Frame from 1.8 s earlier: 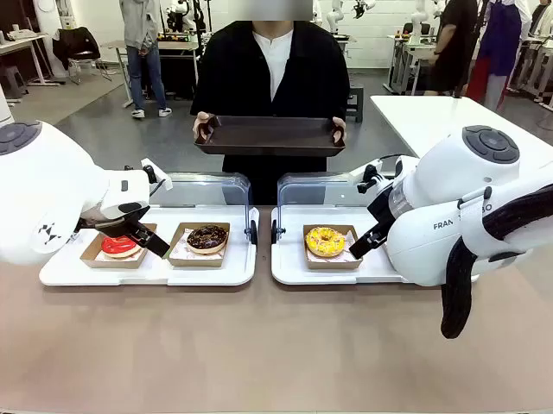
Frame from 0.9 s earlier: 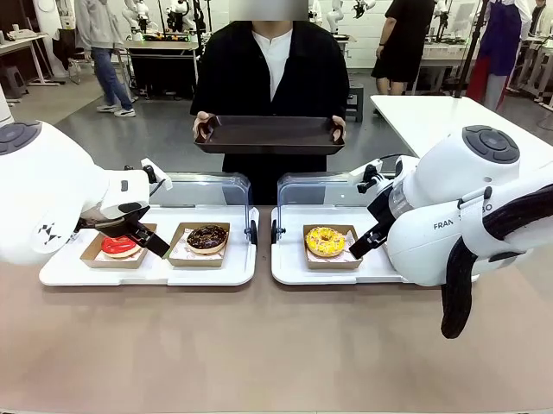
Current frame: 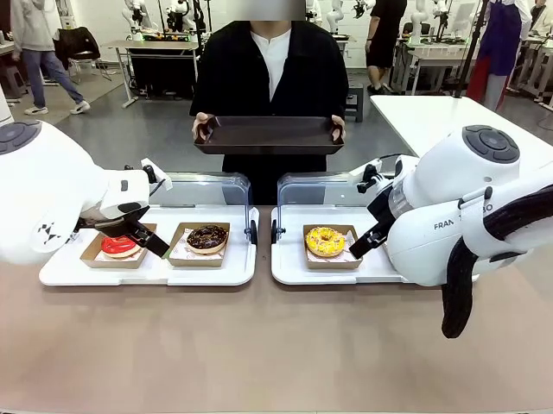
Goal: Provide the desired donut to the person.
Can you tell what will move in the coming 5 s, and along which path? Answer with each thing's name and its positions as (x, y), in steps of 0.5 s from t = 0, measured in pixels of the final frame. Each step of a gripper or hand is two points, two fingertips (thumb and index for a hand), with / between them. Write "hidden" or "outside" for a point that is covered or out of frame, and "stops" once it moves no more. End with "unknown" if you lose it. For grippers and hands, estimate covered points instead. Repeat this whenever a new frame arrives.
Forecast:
hand on the left: (206, 117)/(204, 136) (206, 117)/(203, 137) (206, 116)/(202, 136) (205, 116)/(202, 136) (205, 116)/(201, 135) (204, 116)/(201, 135) (205, 117)/(201, 135) (205, 117)/(201, 136) (188, 112)/(183, 134) (193, 104)/(188, 128) (202, 116)/(197, 141)
robot's left gripper: (165, 254)/(138, 235) (127, 214)/(101, 189) (81, 171)/(51, 143) (89, 181)/(60, 153) (63, 131)/(59, 114) outside/(6, 71) outside/(0, 71) outside/(14, 85) outside/(17, 97) stops
robot's right gripper: (382, 235)/(354, 254) (406, 194)/(377, 219) (455, 172)/(422, 203) (447, 177)/(416, 206) (465, 123)/(461, 138) (502, 75)/(528, 77) (523, 104)/outside (511, 111)/(540, 115) (504, 111)/(529, 116) stops

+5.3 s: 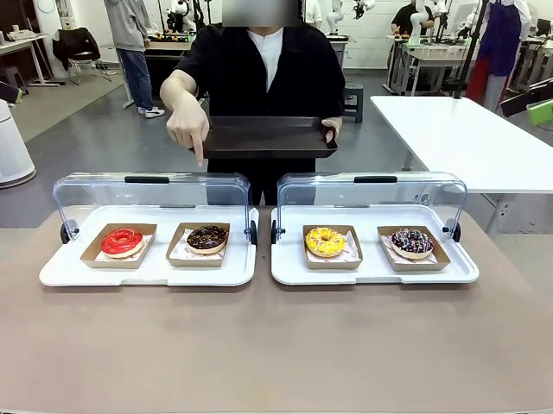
robot's left gripper: outside/(18, 97) outside/(18, 97) (7, 106)/(33, 92) (76, 154)/(102, 135) (121, 205)/(142, 183) (146, 227)/(162, 202) (147, 231)/(162, 206) (148, 232)/(163, 207) (160, 253)/(175, 227) (164, 271)/(177, 246) (172, 272)/(183, 248)

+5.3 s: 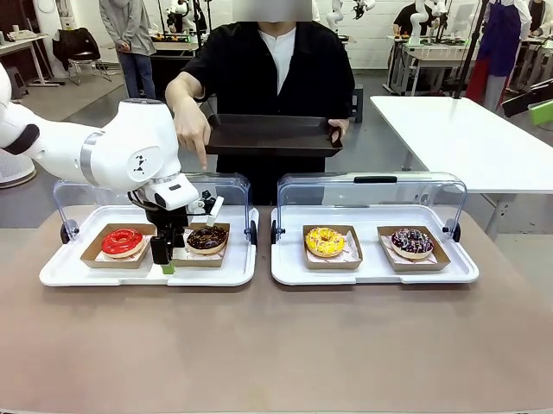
chocolate donut in cardboard box: (199, 244) (199, 244) (199, 244) (200, 243) (201, 243) (192, 245) (183, 212) (182, 169) (184, 160) (184, 161) (190, 150)
dark serving tray with handles: (269, 135) (269, 135) (270, 135) (270, 135) (270, 135) (270, 135) (270, 136) (269, 136) (267, 145) (262, 154) (259, 156)
hand on the left: (206, 143)/(205, 170) (206, 144)/(204, 171) (206, 144)/(204, 171) (204, 144)/(203, 172) (203, 144)/(201, 172) (202, 137)/(200, 162) (194, 113)/(198, 137) (204, 113)/(203, 134) (192, 122)/(191, 143) (181, 130)/(179, 150) (178, 133)/(176, 154)
hand on the right: (329, 122)/(334, 141) (330, 122)/(334, 141) (330, 122)/(334, 141) (330, 122)/(334, 141) (330, 122)/(334, 141) (331, 122)/(334, 141) (332, 123)/(335, 142) (332, 123)/(335, 142) (337, 128)/(341, 151) (342, 134)/(344, 161) (344, 135)/(344, 162)
robot's left gripper: (170, 273)/(180, 249) (170, 272)/(180, 249) (175, 269)/(181, 253) (177, 264)/(179, 261) (179, 262)/(179, 261) (162, 255)/(163, 255) (149, 226)/(149, 225) (148, 173)/(148, 172) (151, 169)/(151, 169) (151, 169)/(151, 169) (153, 164)/(153, 164)

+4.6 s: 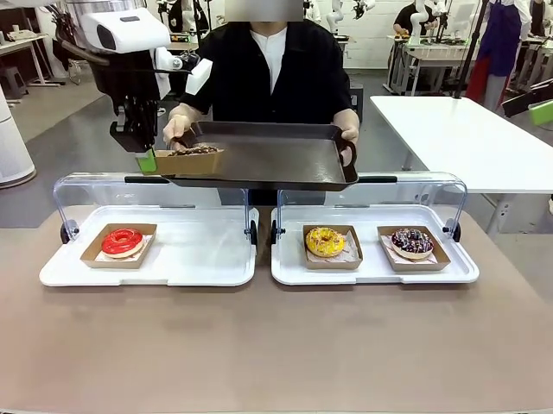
chocolate donut in cardboard box: (184, 161) (191, 147) (199, 141) (208, 137) (215, 136) (214, 141) (212, 145) (212, 147) (211, 150) (208, 152) (204, 153)
dark serving tray with handles: (261, 156) (259, 156) (258, 156) (257, 155) (257, 155) (257, 154) (255, 155) (256, 154) (255, 155) (253, 157) (249, 158)
hand on the left: (179, 132)/(177, 152) (177, 133)/(176, 155) (175, 134)/(175, 156) (172, 135)/(174, 156) (169, 135)/(173, 156) (168, 135)/(173, 156) (167, 137)/(171, 158) (167, 136)/(171, 156) (166, 137)/(169, 156) (163, 140)/(167, 158) (159, 142)/(164, 160)
hand on the right: (343, 135)/(345, 163) (344, 135)/(343, 162) (344, 133)/(343, 162) (343, 131)/(342, 161) (342, 129)/(341, 160) (340, 129)/(341, 160) (339, 129)/(340, 160) (339, 128)/(340, 159) (337, 129)/(339, 160) (335, 131)/(336, 161) (333, 131)/(334, 161)
robot's left gripper: (151, 169)/(151, 169) (157, 157)/(157, 156) (180, 134)/(180, 134) (189, 139)/(190, 139) (189, 144)/(189, 144) (188, 150)/(188, 149) (186, 155)/(186, 155) (180, 163)/(189, 148) (179, 160)/(189, 141) (178, 158)/(189, 139) (176, 155)/(188, 137)

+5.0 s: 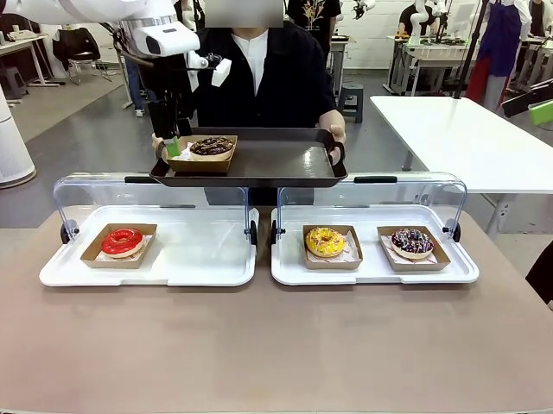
chocolate donut in cardboard box: (204, 153) (202, 152) (211, 148) (221, 136) (231, 131) stops
dark serving tray with handles: (249, 158) (249, 157) (257, 153) (263, 140) (268, 136) (271, 139) (272, 142) (272, 141) (271, 139) stops
hand on the left: (159, 142)/(164, 160) (163, 136)/(164, 157) (173, 132)/(173, 153) (186, 121)/(186, 142) (201, 116)/(199, 136) (208, 121)/(205, 139) (206, 125)/(206, 144) (205, 124)/(206, 144) (166, 97)/(155, 102) (132, 121)/(120, 137) (115, 138)/(104, 162)
hand on the right: (333, 131)/(334, 161) (331, 130)/(333, 160) (340, 129)/(340, 158) (338, 120)/(340, 144) (335, 119)/(338, 141) (333, 121)/(337, 142) (332, 124)/(336, 145) (331, 126)/(335, 145) (332, 122)/(335, 142) stops
robot's left gripper: (176, 155)/(188, 137) (138, 142)/(155, 121) (106, 164)/(126, 139) (108, 159)/(128, 134) (104, 151)/(123, 127) (40, 123)/(55, 99) outside/(4, 131) outside stops

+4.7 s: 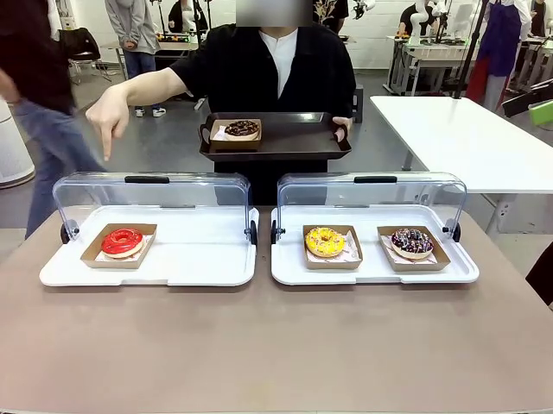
chocolate donut in cardboard box: (236, 134) (230, 135) (223, 136) (221, 135) (222, 136) (229, 133) stops
dark serving tray with handles: (275, 136) (270, 137) (265, 138) (261, 138) (262, 139) (270, 135) stops
hand on the left: (118, 135)/(107, 160) (112, 139)/(102, 163) (105, 141)/(96, 165) (102, 141)/(94, 167) (107, 141)/(101, 167) (115, 141)/(107, 166) stops
robot's left gripper: outside outside outside outside outside outside/(16, 154) (37, 221)/(65, 193) (63, 248)/(85, 221) (72, 267)/(91, 240) (74, 268)/(93, 241) (76, 271)/(96, 242)

